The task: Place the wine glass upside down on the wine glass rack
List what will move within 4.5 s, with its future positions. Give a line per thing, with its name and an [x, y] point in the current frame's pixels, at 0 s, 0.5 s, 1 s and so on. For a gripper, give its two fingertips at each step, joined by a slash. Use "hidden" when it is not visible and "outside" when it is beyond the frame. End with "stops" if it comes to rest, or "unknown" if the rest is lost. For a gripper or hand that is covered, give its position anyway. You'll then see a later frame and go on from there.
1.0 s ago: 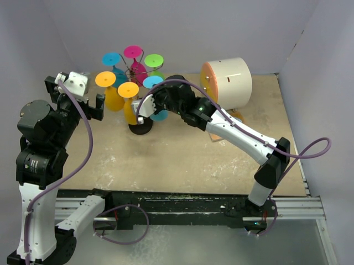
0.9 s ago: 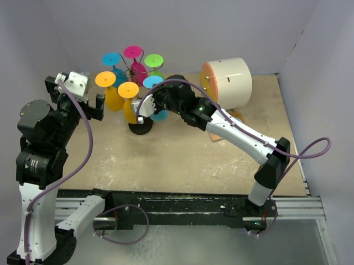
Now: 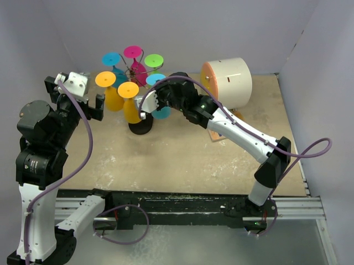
robot's left gripper: [75, 82]/[104, 93] [75, 82]/[104, 93] [75, 83]/[104, 94] [84, 86]/[111, 98] [83, 86]/[110, 95] [73, 89]/[102, 95] [78, 92]/[106, 98] [74, 96]/[102, 102] [74, 98]/[103, 104] [74, 99]/[103, 105]
robot's right gripper: [157, 83]/[157, 81] [159, 86]/[158, 82] [166, 87]/[164, 76] [186, 89]/[192, 66] [217, 89]/[237, 72] [241, 87]/[267, 79] [256, 93]/[285, 86] [265, 97]/[295, 91] [266, 99]/[296, 94] [263, 102]/[292, 96]

